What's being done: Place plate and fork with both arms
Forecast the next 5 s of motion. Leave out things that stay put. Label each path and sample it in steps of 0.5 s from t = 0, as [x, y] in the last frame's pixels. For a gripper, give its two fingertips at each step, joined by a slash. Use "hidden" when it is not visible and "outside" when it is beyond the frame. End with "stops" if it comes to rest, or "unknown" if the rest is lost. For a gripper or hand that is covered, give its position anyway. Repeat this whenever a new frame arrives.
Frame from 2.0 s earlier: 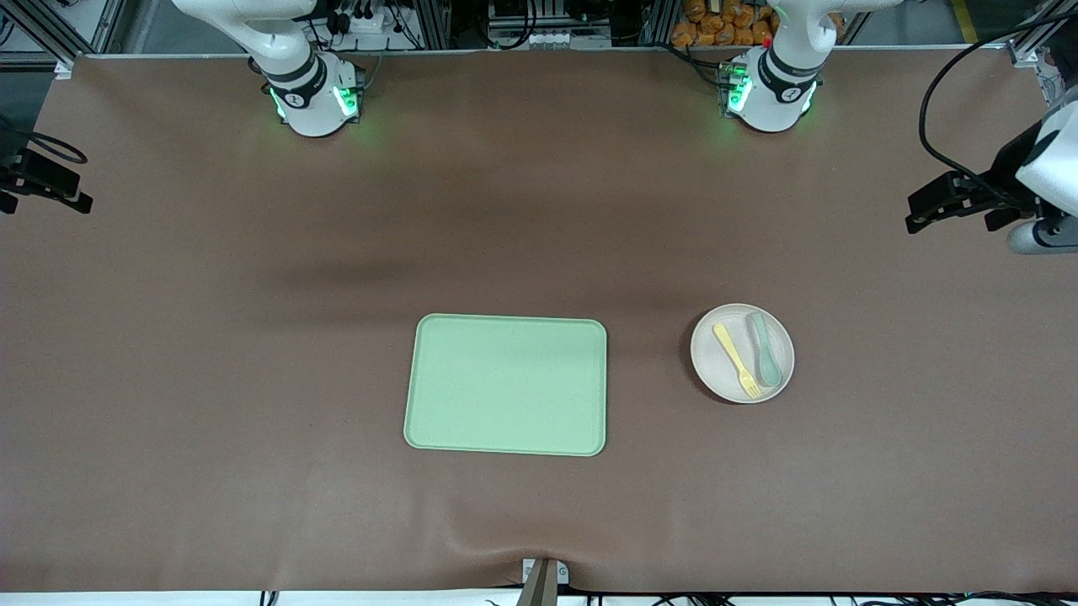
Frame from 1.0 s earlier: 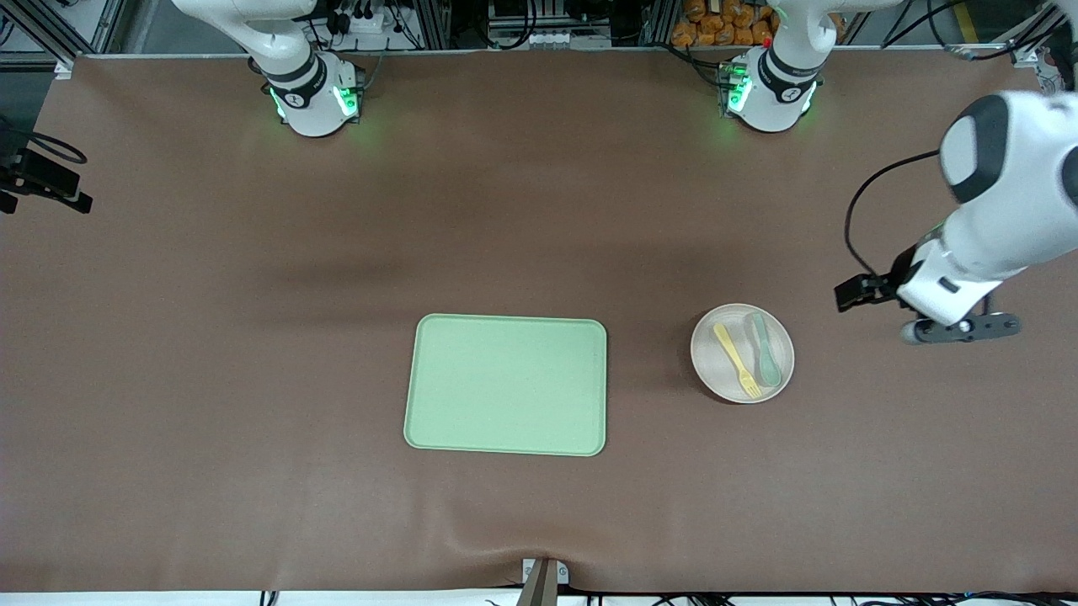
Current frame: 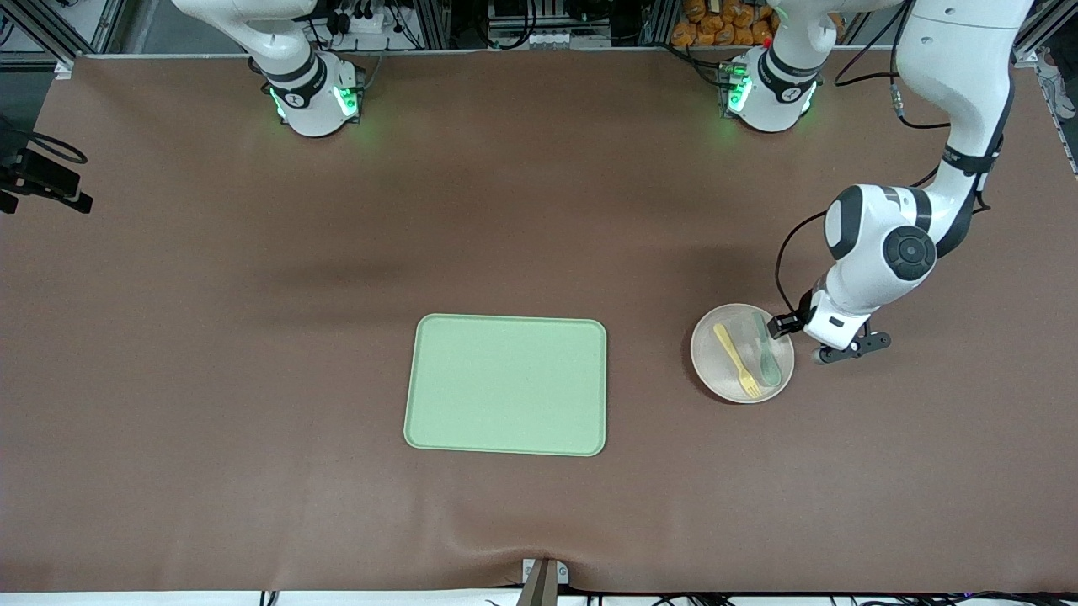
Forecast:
round beige plate: [743, 353] [743, 353] [737, 354] [702, 383] [626, 395] [548, 386] [532, 379] stops
yellow fork: [738, 360] [738, 360] [730, 362] [685, 388] [608, 400] [532, 391] [518, 383] stops
pale green spoon: [766, 350] [766, 350] [761, 353] [729, 383] [654, 396] [575, 386] [557, 379] stops
robot's left gripper: [774, 336]/[802, 329] [771, 336]/[794, 329] [780, 341]/[783, 340] [752, 369]/[754, 368] [671, 384]/[673, 383] [589, 378]/[591, 378] [576, 368]/[578, 368] [582, 387]/[614, 381] [756, 330]/[815, 315] [878, 234]/[947, 220] [918, 212]/[989, 199]
robot's right gripper: [18, 207]/[87, 207] [27, 214]/[96, 213] [42, 228]/[110, 226] [61, 233]/[128, 229] [102, 253]/[166, 247] [139, 274]/[200, 266] [174, 285]/[233, 275] [284, 313]/[336, 295] [406, 335]/[451, 309] [469, 352]/[511, 329] [480, 370]/[522, 348]

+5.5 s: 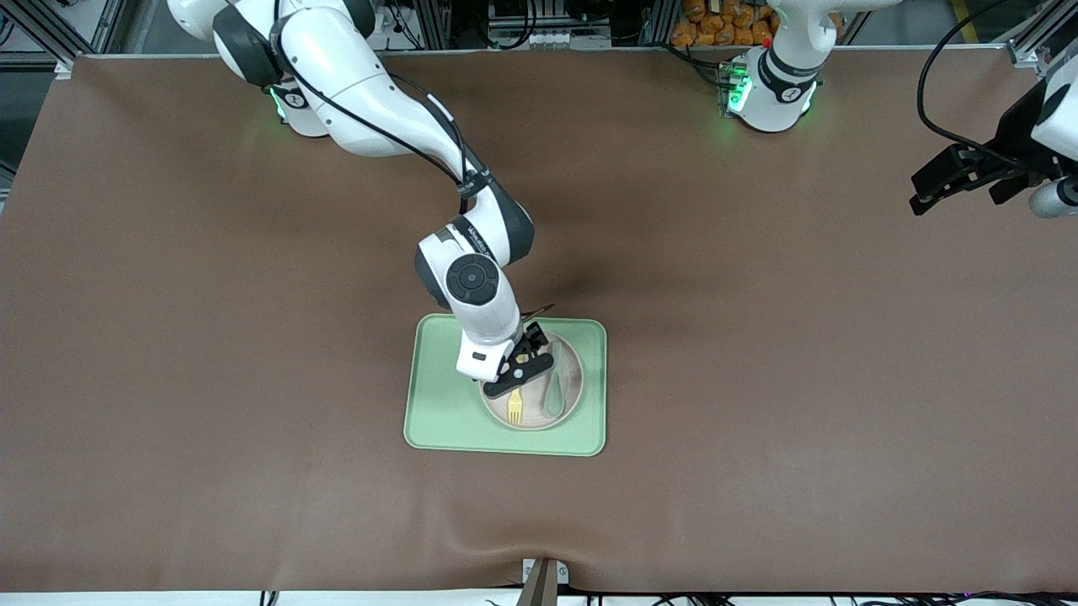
yellow fork: [517, 382] [517, 382] [517, 382] [517, 382] [520, 383] [521, 385] [522, 387] [482, 388] [430, 389] stops
robot's right gripper: [491, 376]/[532, 355] [494, 381]/[534, 360] [493, 383]/[533, 363] [499, 382]/[531, 366] [514, 378]/[522, 375] [515, 379]/[522, 376] [517, 382]/[524, 378] [482, 383]/[490, 380] [420, 381]/[429, 380] [425, 378]/[433, 378] [430, 376]/[434, 376]

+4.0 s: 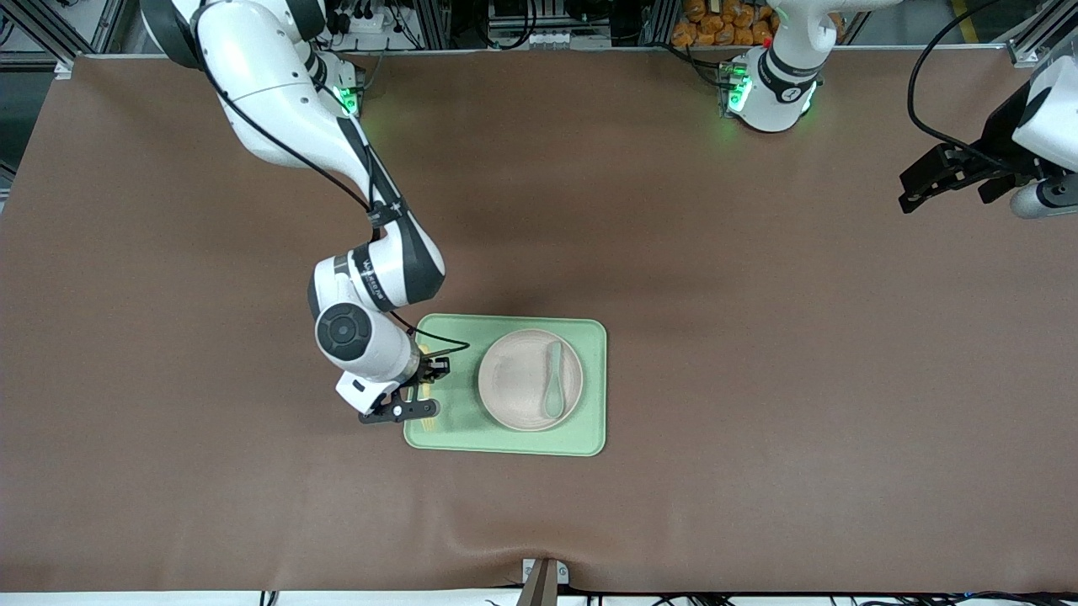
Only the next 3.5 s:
robot's right gripper: [421, 380]/[429, 379] [425, 379]/[433, 378] [430, 376]/[435, 376] [410, 371]/[446, 368] [336, 363]/[386, 363] [204, 319]/[259, 319] [80, 248]/[145, 248] [57, 194]/[126, 194]

